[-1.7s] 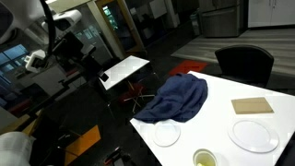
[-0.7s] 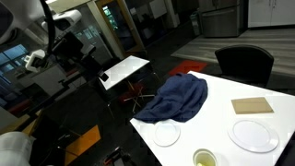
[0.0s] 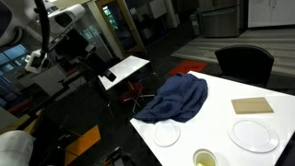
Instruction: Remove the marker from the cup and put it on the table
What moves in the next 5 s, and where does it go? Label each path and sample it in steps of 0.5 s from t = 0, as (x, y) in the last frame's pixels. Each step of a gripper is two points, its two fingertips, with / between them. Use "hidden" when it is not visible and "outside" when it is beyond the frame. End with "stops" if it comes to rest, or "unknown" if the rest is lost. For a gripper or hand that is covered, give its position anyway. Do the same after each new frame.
gripper: (115, 78)/(105, 75) (140, 83)/(128, 77) (158, 105)/(147, 92) (167, 135)/(157, 115) (181, 155)/(168, 131) (191, 158)/(173, 136) (192, 158)/(174, 136) (195, 159)/(179, 139) (199, 160)/(187, 145) (204, 163)/(196, 153) outside/(199, 158)

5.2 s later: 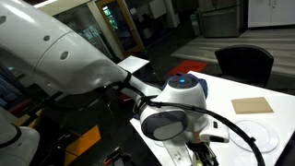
yellow marker: (200, 164) (200, 164) hidden hidden hidden hidden hidden hidden (206, 163) hidden hidden
gripper: outside/(200, 159) (208, 164)/(201, 157) outside/(203, 162) outside/(202, 161) outside/(202, 159) outside/(201, 161) outside/(202, 164) (207, 164)/(203, 161) (204, 158)/(200, 153) (196, 145)/(191, 141) (193, 118)/(188, 116)

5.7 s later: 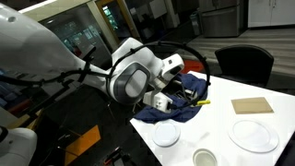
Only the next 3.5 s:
yellow marker: (201, 103) (202, 111) (203, 119) (204, 125) (206, 129) (204, 133) (203, 136) (202, 139)
gripper: (196, 102)/(193, 101) (196, 113)/(192, 112) (197, 118)/(194, 117) (201, 125)/(198, 123) (202, 127)/(199, 126) (205, 128)/(196, 125) (204, 127)/(191, 120) (194, 125)/(180, 117)

